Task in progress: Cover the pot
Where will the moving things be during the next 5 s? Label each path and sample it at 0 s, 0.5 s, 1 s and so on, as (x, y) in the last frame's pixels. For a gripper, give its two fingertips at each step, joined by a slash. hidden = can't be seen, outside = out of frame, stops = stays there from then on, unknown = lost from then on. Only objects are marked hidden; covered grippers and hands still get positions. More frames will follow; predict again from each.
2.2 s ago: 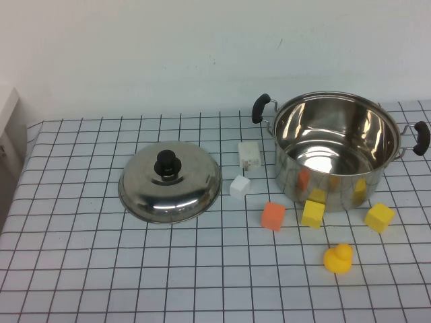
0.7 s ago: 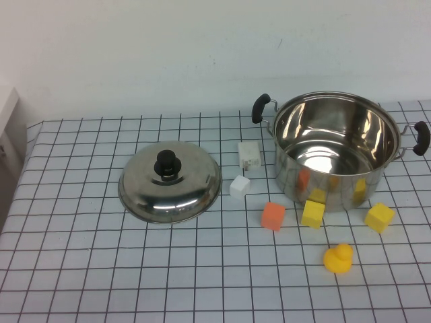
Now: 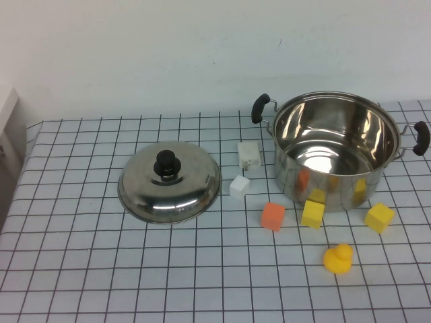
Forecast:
steel pot lid with black knob: (170, 181) (170, 181) (170, 181) (170, 181) (170, 181) (170, 181) (166, 137) (187, 90) (297, 86) (324, 113) (336, 118)
robot's left gripper: outside outside (103, 102)/(103, 102) (142, 145)/(146, 145) (154, 144)/(180, 146) (158, 157)/(178, 159) (157, 146)/(172, 147) (144, 38)/(164, 41) (292, 43)/(313, 51) (311, 78)/(329, 84) (331, 89)/(349, 95)

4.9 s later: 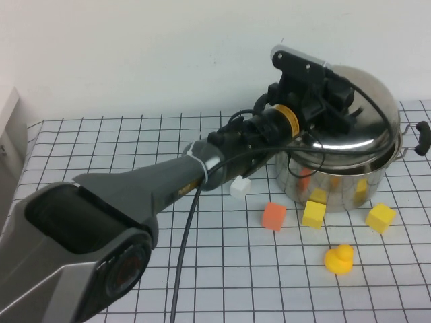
steel pot lid with black knob: (337, 116) (332, 122) (338, 119) (338, 126) (339, 130) stops
robot's left gripper: (333, 81)/(352, 87) (331, 86)/(350, 92) (336, 82)/(354, 88) (339, 95)/(357, 102) (345, 92)/(363, 99) (346, 98)/(364, 105) (343, 96)/(366, 104) (338, 51)/(364, 61) outside outside outside

